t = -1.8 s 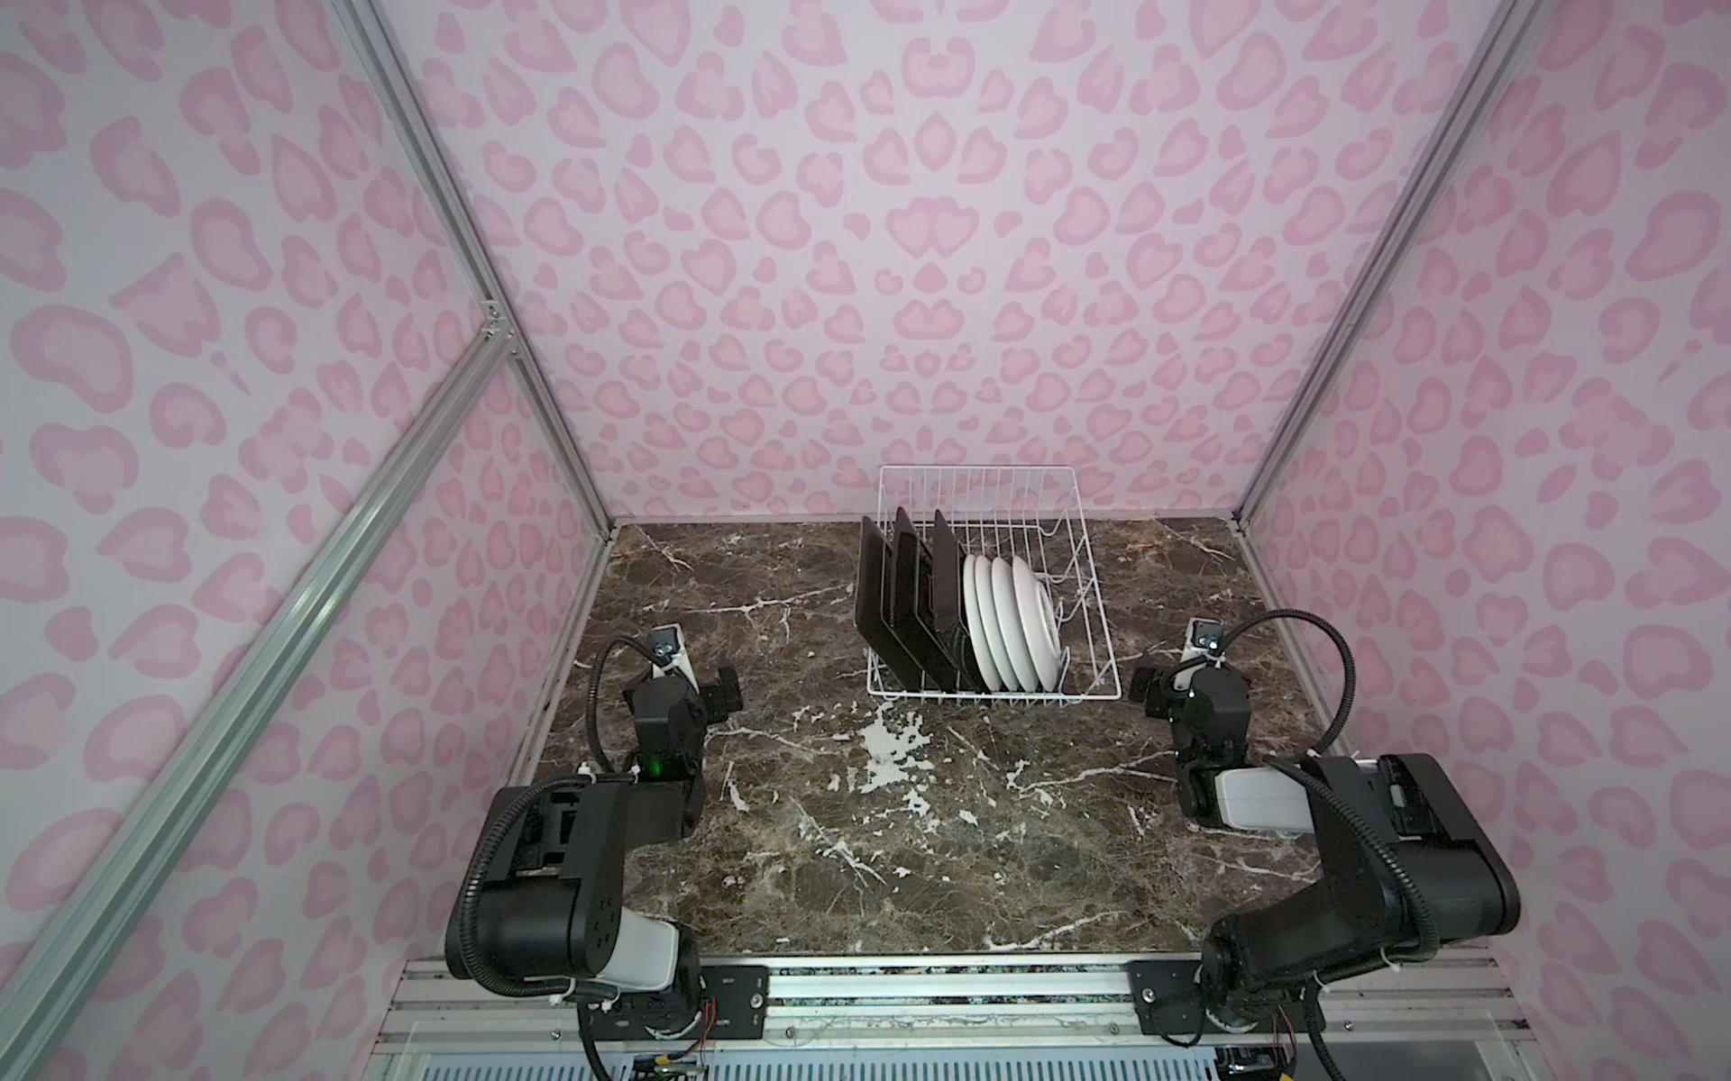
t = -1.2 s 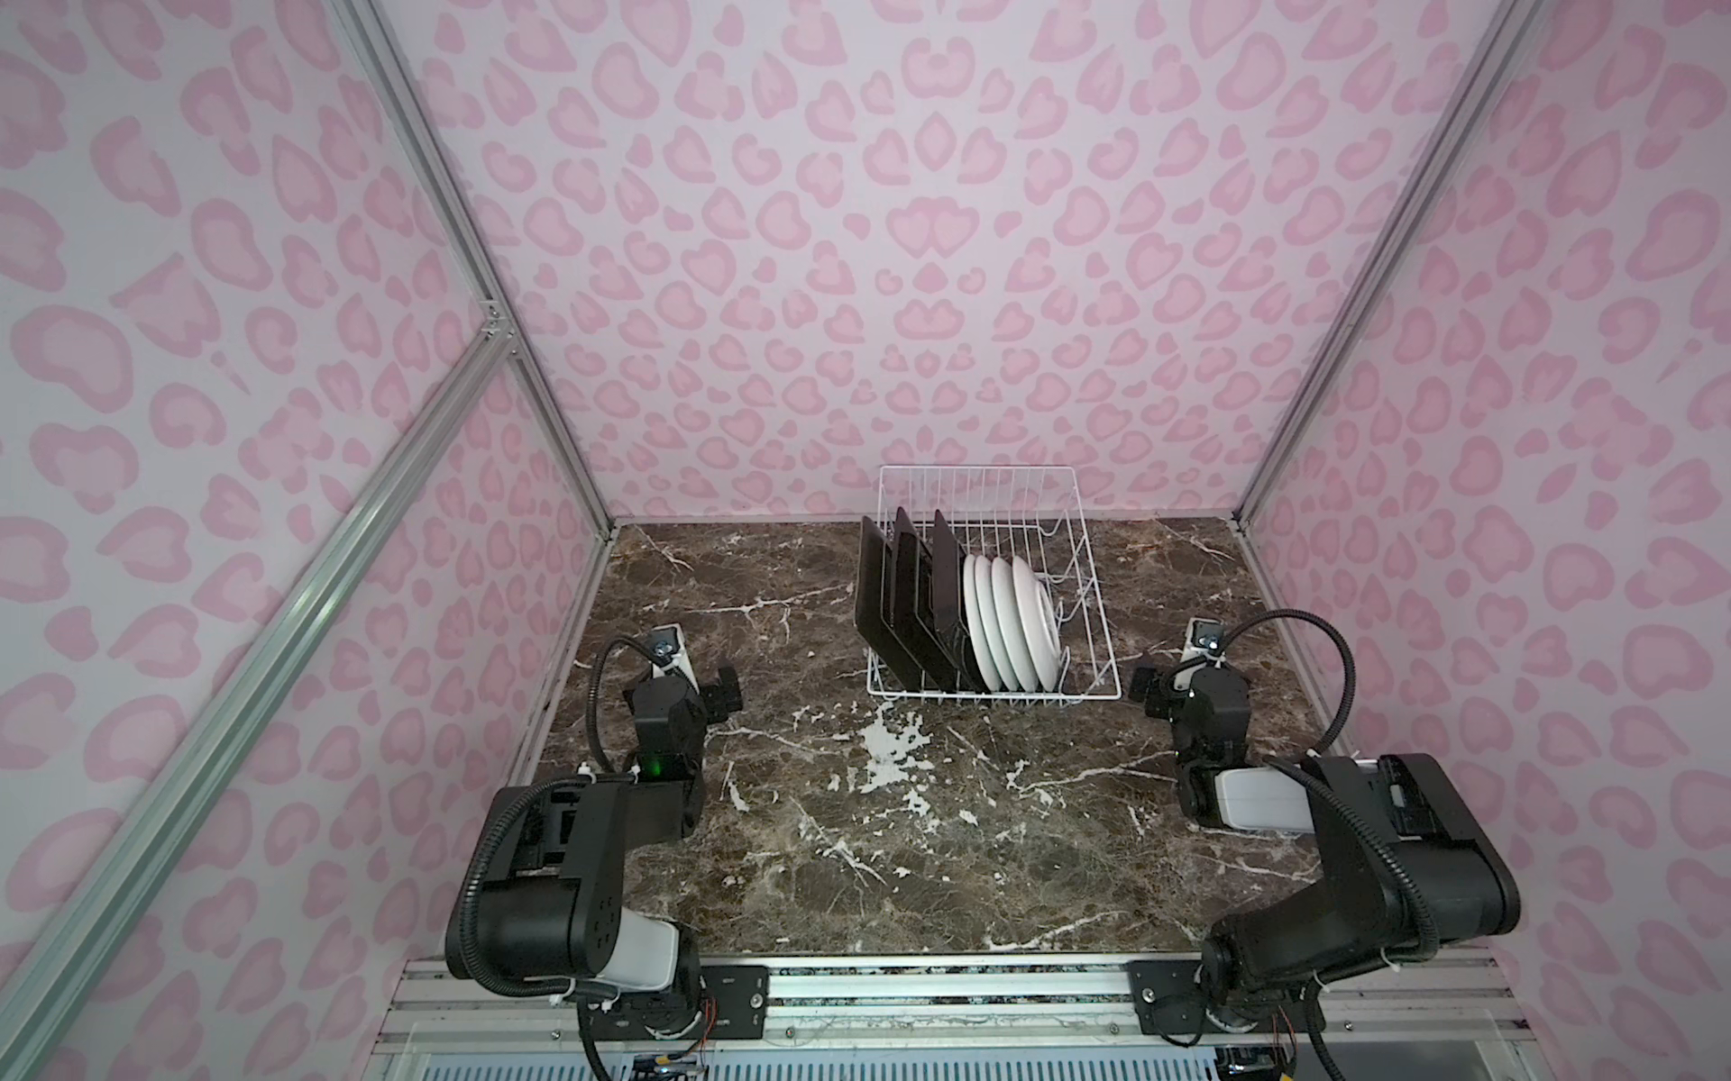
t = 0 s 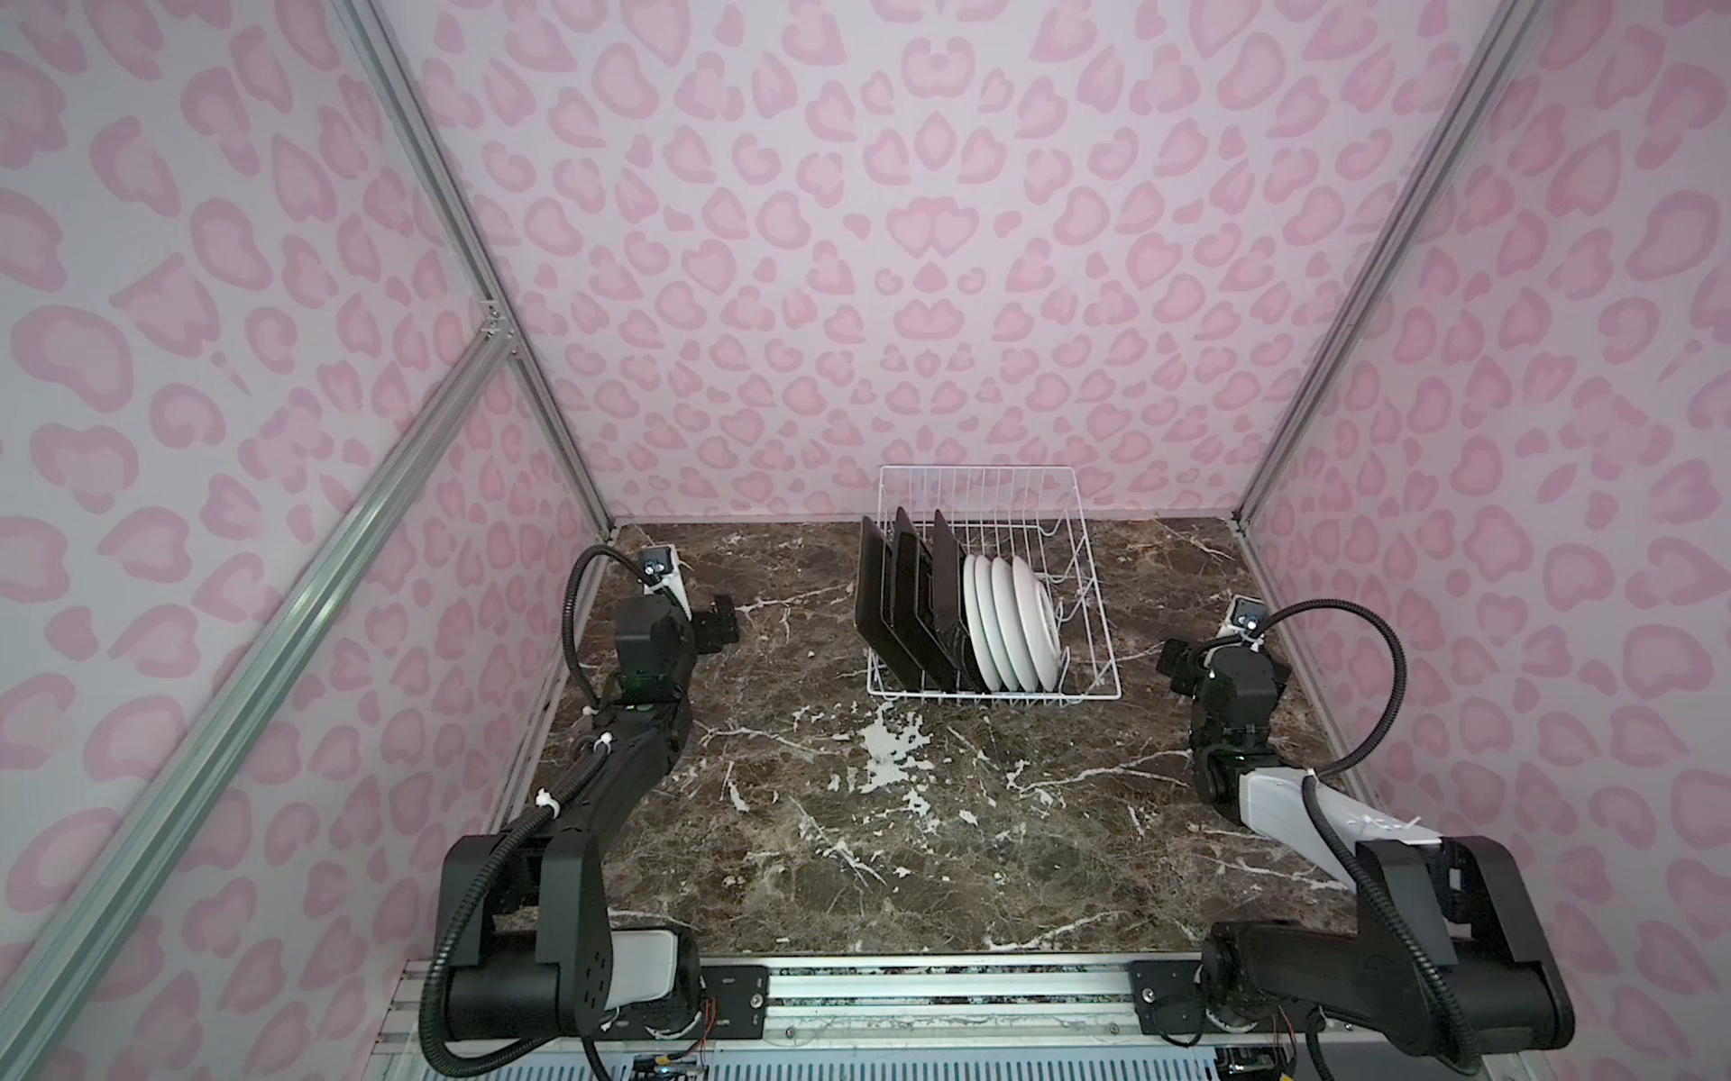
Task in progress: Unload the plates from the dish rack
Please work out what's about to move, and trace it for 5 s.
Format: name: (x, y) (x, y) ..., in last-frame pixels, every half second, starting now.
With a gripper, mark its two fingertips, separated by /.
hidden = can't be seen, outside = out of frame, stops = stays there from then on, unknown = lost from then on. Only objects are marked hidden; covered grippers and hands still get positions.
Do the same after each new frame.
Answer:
robot's left gripper: (651, 592)/(720, 585) (654, 558)/(726, 550) (694, 597)/(765, 590) (742, 604)/(803, 596) (804, 585)/(848, 579) (837, 583)/(870, 579) (859, 590)/(885, 586) (875, 595)/(891, 591) (887, 592)/(893, 589) (883, 593)/(890, 590) (875, 577)/(882, 575)
robot's right gripper: (1187, 627)/(1262, 649) (1196, 596)/(1275, 616) (1162, 572)/(1240, 580) (1137, 577)/(1213, 579) (1123, 591)/(1197, 590) (1115, 597)/(1188, 594) (1108, 601)/(1181, 596) (1104, 601)/(1177, 595) (1102, 600)/(1174, 594) (1099, 596)/(1171, 590) (1097, 585)/(1170, 579)

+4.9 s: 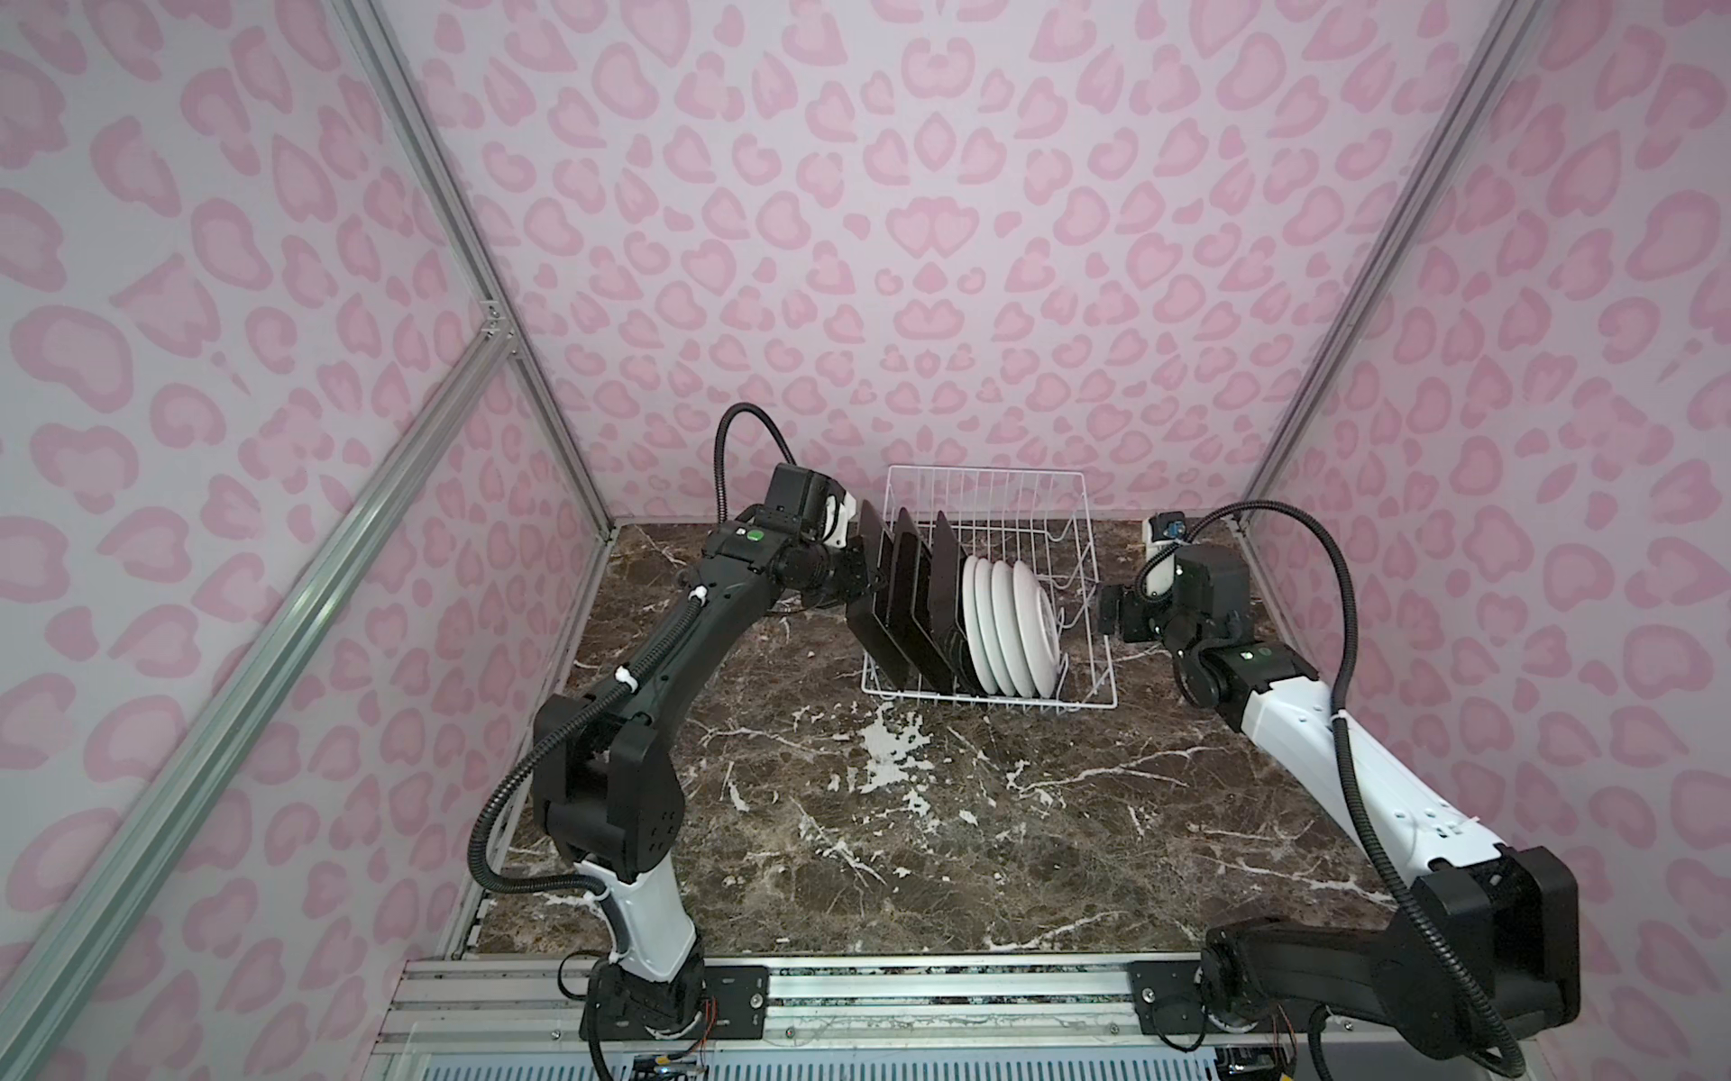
black square plate: (879, 595) (863, 557) (843, 521) (849, 509) (863, 504) (876, 498) (898, 507) (916, 516) (927, 522) stops
robot's left gripper: (876, 581)/(883, 579) (863, 549)/(871, 547) (841, 525)/(850, 525) (810, 512)/(820, 515) (833, 520)/(841, 527) (869, 536)/(874, 544) (891, 545)/(895, 554) (902, 556)/(905, 565) (921, 563)/(923, 572) stops
robot's right gripper: (1098, 587)/(1171, 581) (1095, 580)/(1168, 574) (1091, 573)/(1164, 569) (1083, 558)/(1154, 556) (1056, 501)/(1112, 511) (1032, 473)/(1067, 495) (997, 465)/(1026, 488) (969, 484)/(999, 506) (965, 504)/(989, 524) (972, 511)/(989, 531) (987, 505)/(1002, 526)

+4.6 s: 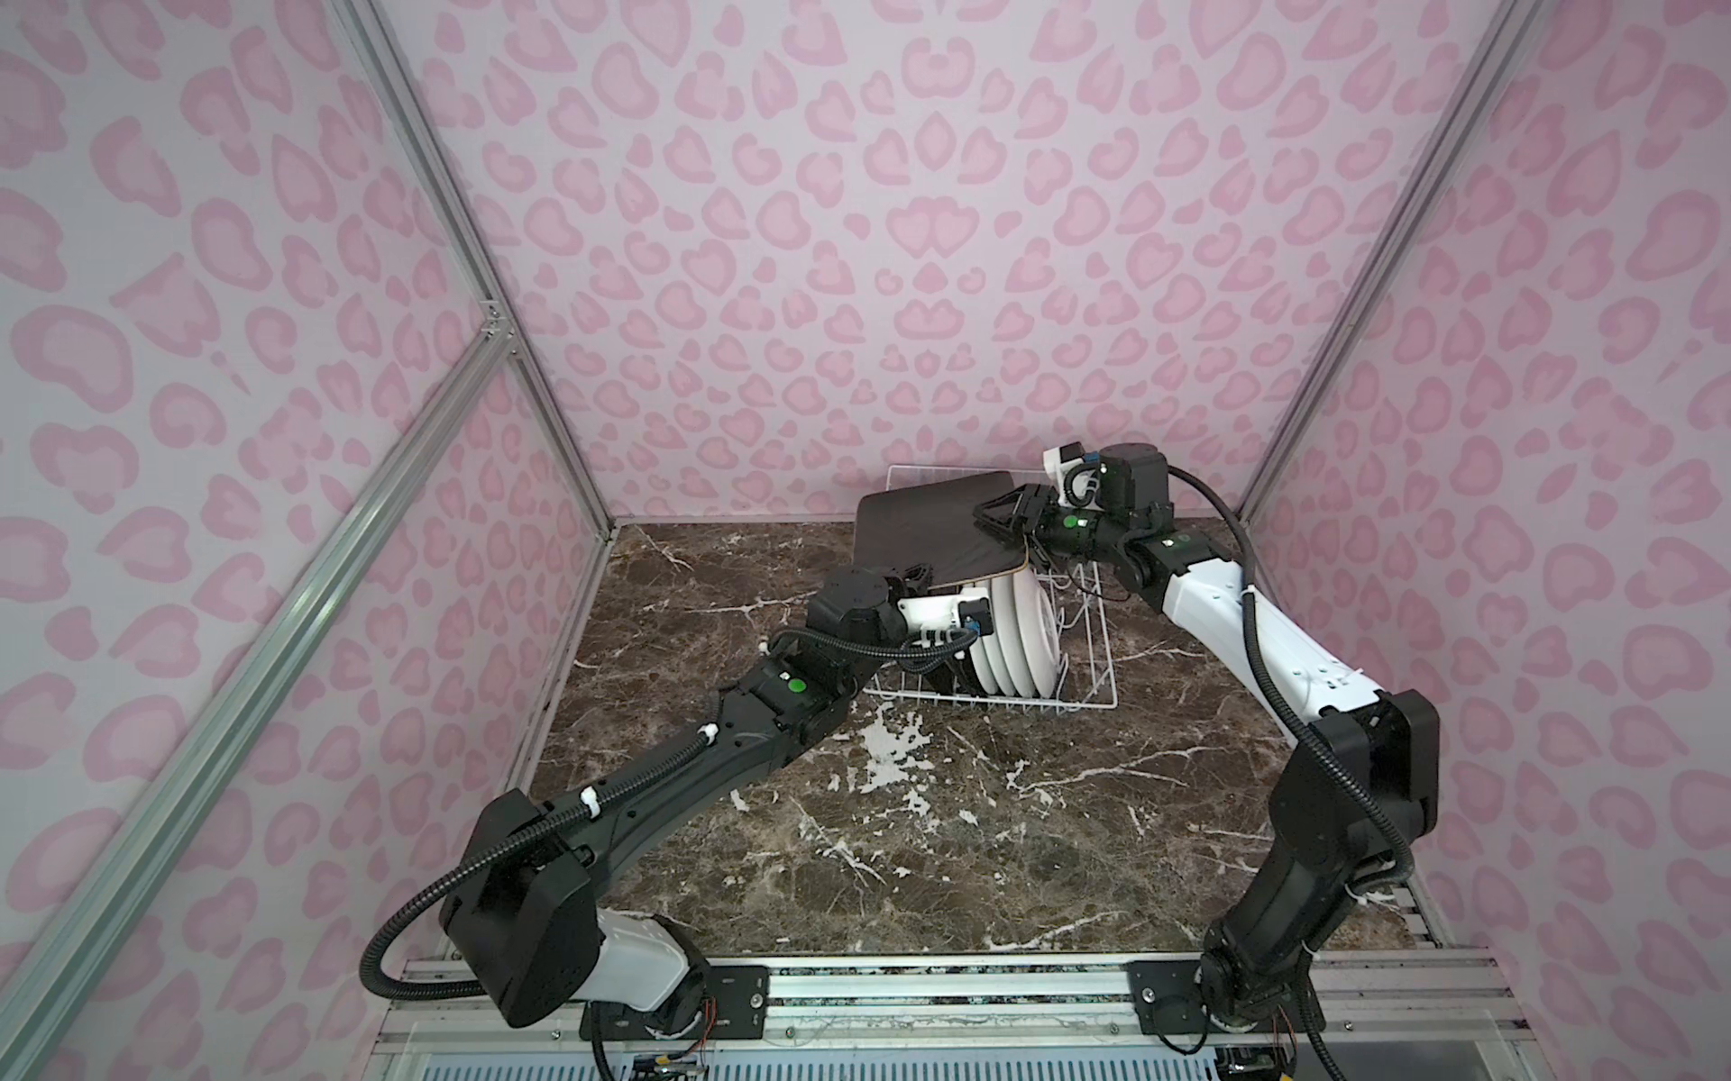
black square plate: (941, 530) (938, 528) (937, 527) (939, 527) (942, 532) (951, 524) (969, 492) (982, 477) (977, 493) (954, 508) (942, 508)
robot's left gripper: (926, 564)/(928, 573) (935, 560)/(937, 568) (926, 563)/(928, 571) (926, 562)/(927, 571) (926, 565)/(927, 574) (926, 546)/(932, 576) (914, 517)/(935, 575) (800, 435)/(876, 484) (823, 457)/(878, 458) (873, 492)/(905, 476) (884, 525)/(903, 513)
robot's right gripper: (974, 512)/(990, 533) (998, 502)/(1012, 523) (1004, 498)/(1017, 515) (978, 511)/(990, 526) (986, 523)/(988, 527) (997, 517)/(999, 521) (1022, 482)/(1022, 486) (1037, 479)/(1037, 482) (1031, 488)/(1032, 491) (1006, 496)/(1007, 499) (990, 496)/(991, 499)

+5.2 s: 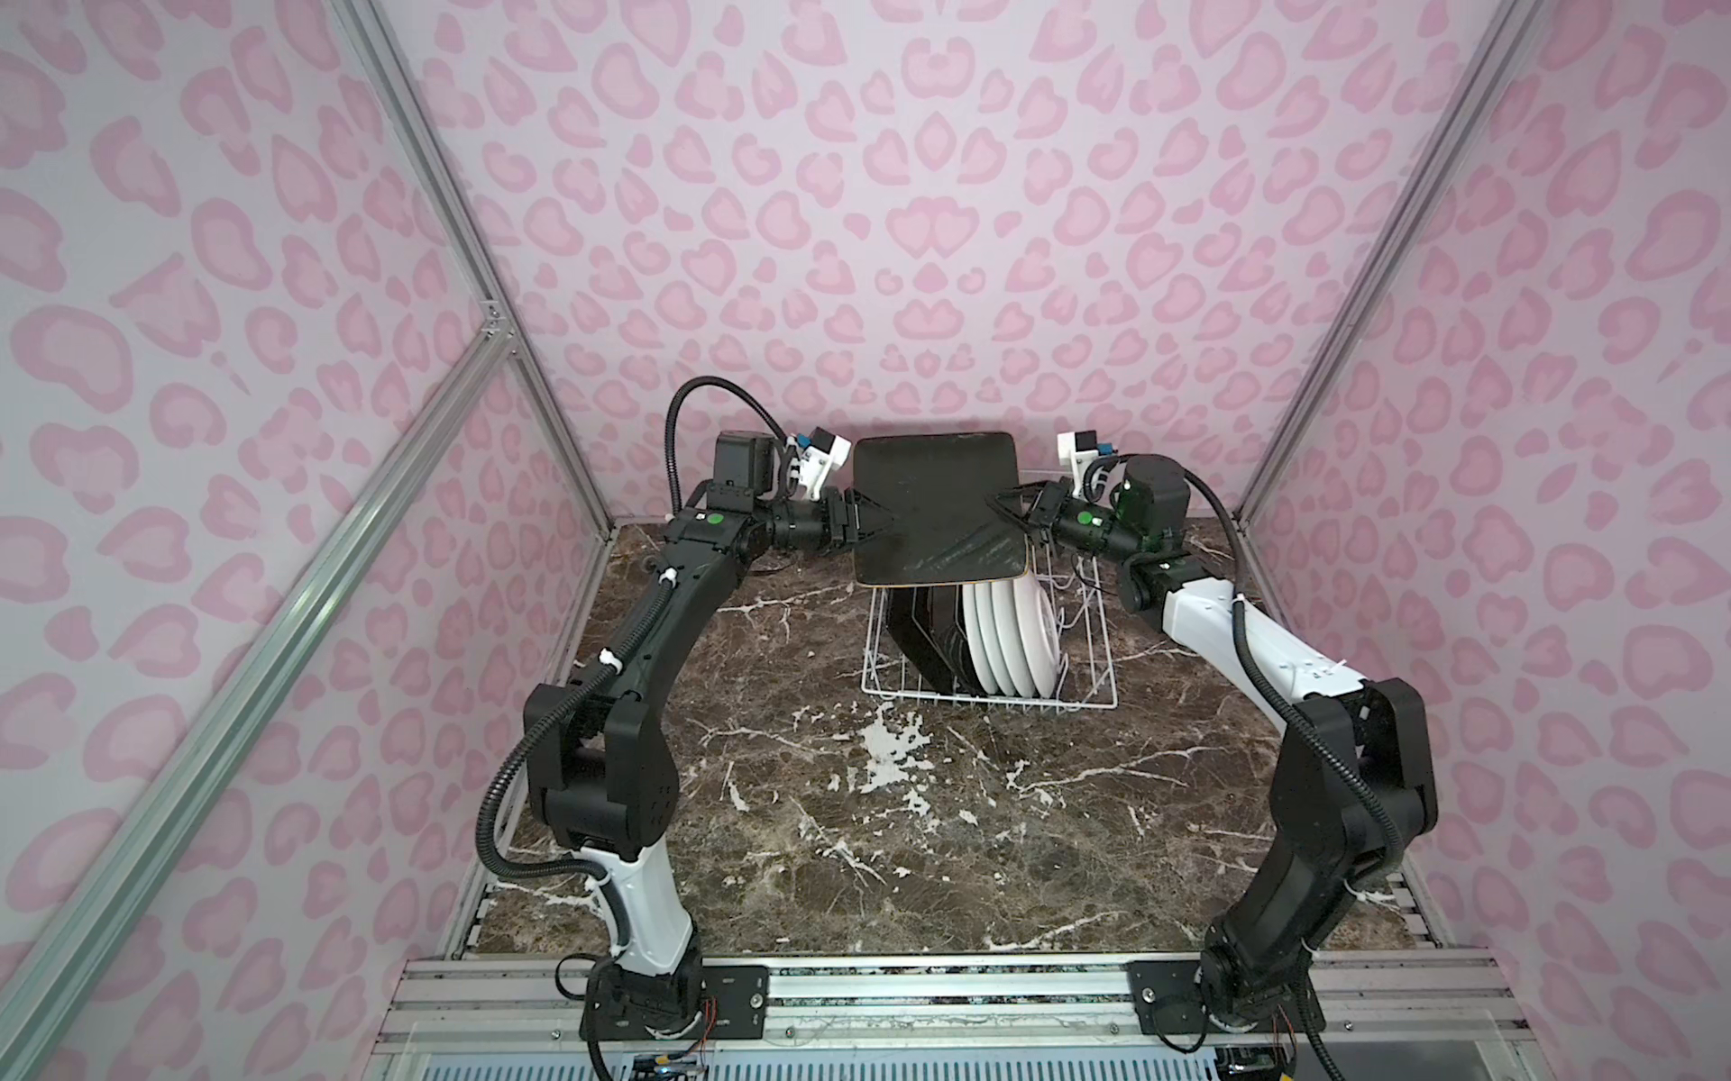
black square plate: (939, 508) (939, 503) (939, 500) (937, 499) (936, 498) (934, 497) (904, 486) (836, 495) (769, 536) (753, 576) (748, 601)
robot's left gripper: (888, 532)/(903, 522) (895, 530)/(900, 526) (897, 528)/(900, 524) (894, 522)/(902, 514) (898, 517)/(901, 513) (898, 516)/(901, 513) (875, 498)/(878, 495) (793, 501)/(799, 498) (727, 546)/(736, 545) (718, 581)/(725, 579) (718, 606)/(725, 604)
robot's right gripper: (987, 493)/(988, 496) (985, 488)/(986, 491) (985, 487)/(985, 490) (979, 488)/(980, 491) (981, 487)/(981, 490) (984, 479)/(989, 494) (998, 489)/(1030, 508) (995, 541)/(1049, 536) (985, 555)/(1043, 535) stops

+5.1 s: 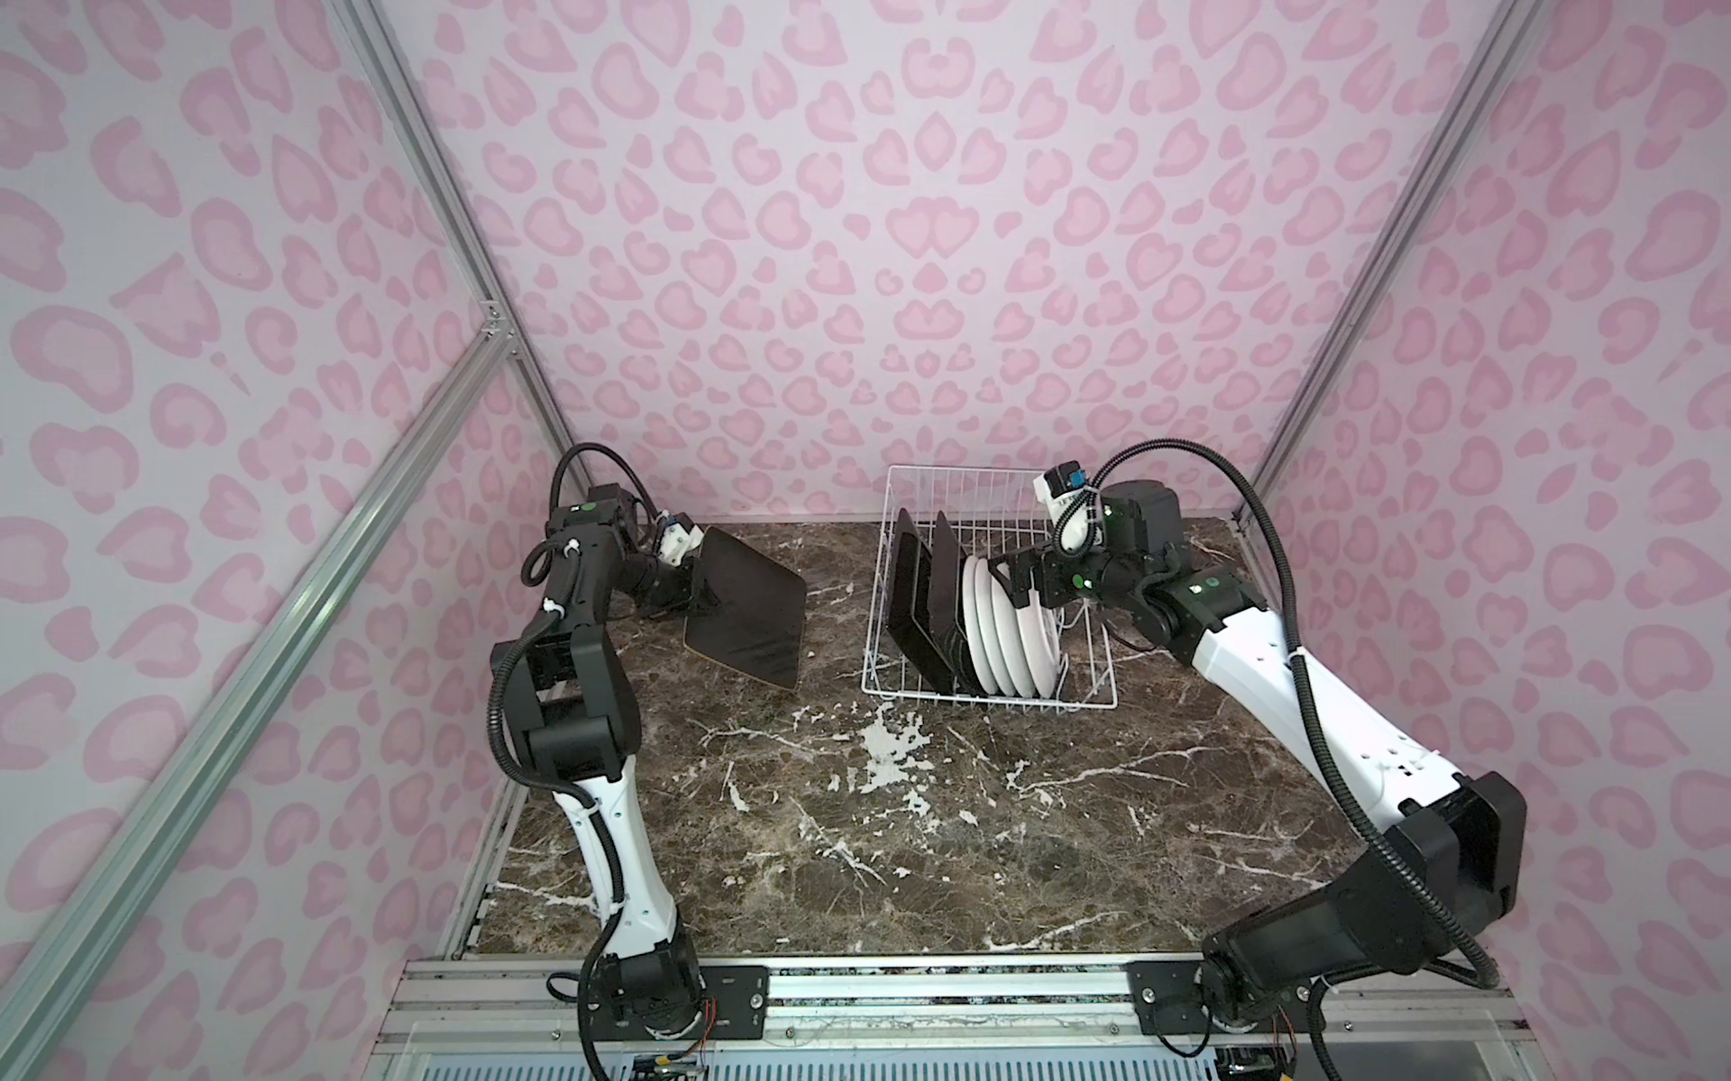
black square plate: (747, 605) (747, 616) (738, 627) stops
robot's left gripper: (715, 611)/(721, 608) (717, 623)/(723, 620) (701, 640)/(711, 633) (680, 650)/(700, 639) (669, 651)/(700, 634) (654, 598)/(692, 575) (718, 550)/(759, 529) (806, 535)/(847, 518) (857, 555)/(892, 545) (888, 573)/(917, 566) (907, 590)/(927, 586)

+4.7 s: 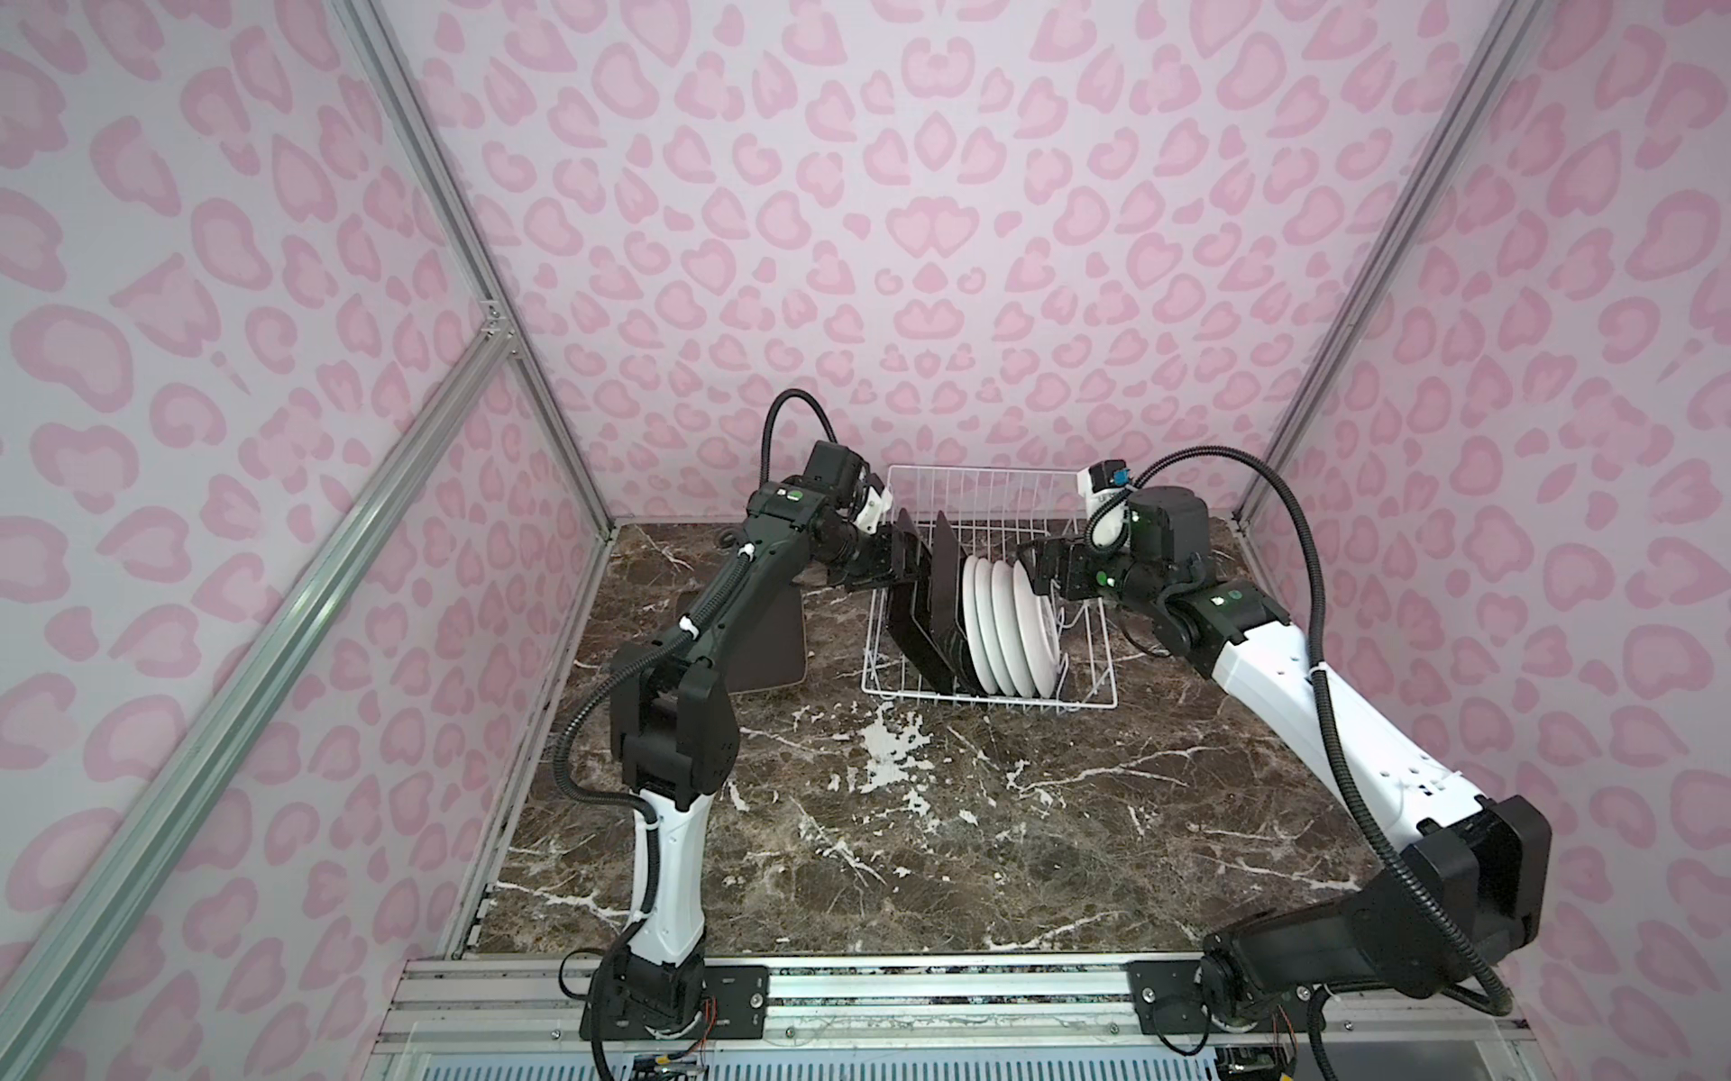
black square plate: (920, 600) (920, 600) (920, 600) (920, 598) (913, 589) (901, 566) (881, 534) (848, 498) (830, 485) (843, 488) (855, 491)
robot's left gripper: (893, 582)/(920, 576) (911, 591)/(927, 587) (922, 590)/(928, 588) (919, 588)/(927, 585) (913, 571)/(921, 569) (903, 544)/(911, 542) (877, 526)/(886, 524) (844, 493)/(853, 494) (828, 502)/(838, 506) (831, 499)/(840, 505) (847, 509)/(855, 517)
robot's right gripper: (1020, 550)/(1084, 543) (1023, 552)/(1087, 546) (1026, 552)/(1090, 546) (1030, 552)/(1095, 546) (1032, 551)/(1096, 546) (1032, 550)/(1097, 546) (1029, 545)/(1092, 542) (1058, 526)/(1113, 539) (1073, 504)/(1114, 530) (1068, 489)/(1104, 519) (1068, 480)/(1103, 511)

